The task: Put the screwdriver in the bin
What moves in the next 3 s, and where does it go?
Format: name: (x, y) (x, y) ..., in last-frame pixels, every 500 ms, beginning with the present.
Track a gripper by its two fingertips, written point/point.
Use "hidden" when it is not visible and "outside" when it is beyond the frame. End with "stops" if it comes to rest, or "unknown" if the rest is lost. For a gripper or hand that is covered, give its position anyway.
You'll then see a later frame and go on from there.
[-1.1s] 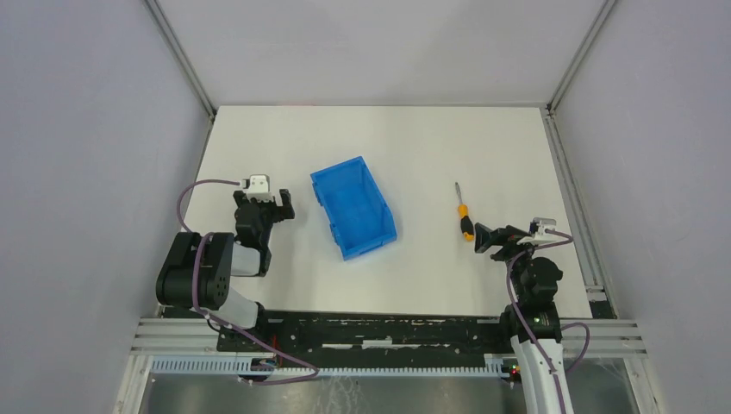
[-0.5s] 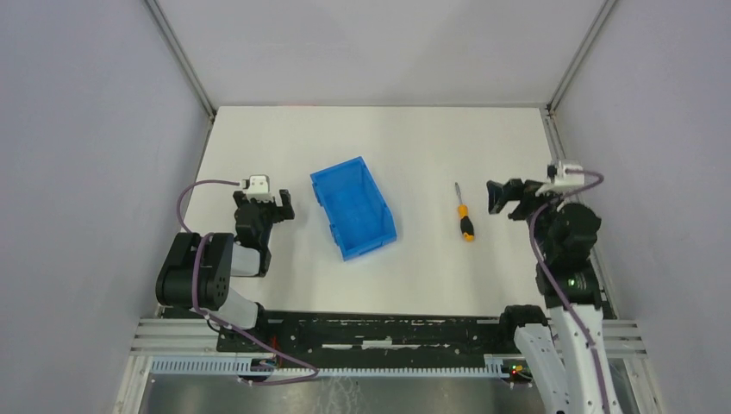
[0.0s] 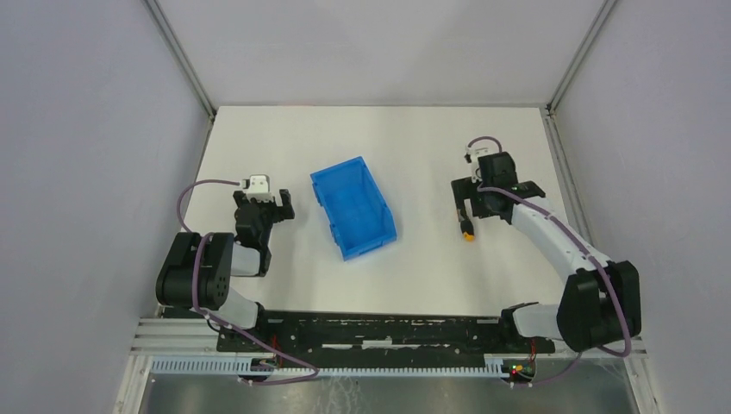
screwdriver with orange and black handle: (464, 213) (467, 207) (461, 185) (381, 179) (353, 202) (357, 214) (357, 214)
right gripper: (460, 213)/(484, 215) (460, 218)/(475, 216) (460, 193)/(471, 190) (382, 192)/(393, 188) (350, 213)/(365, 207) (367, 210)/(394, 205) (430, 214)/(470, 213)

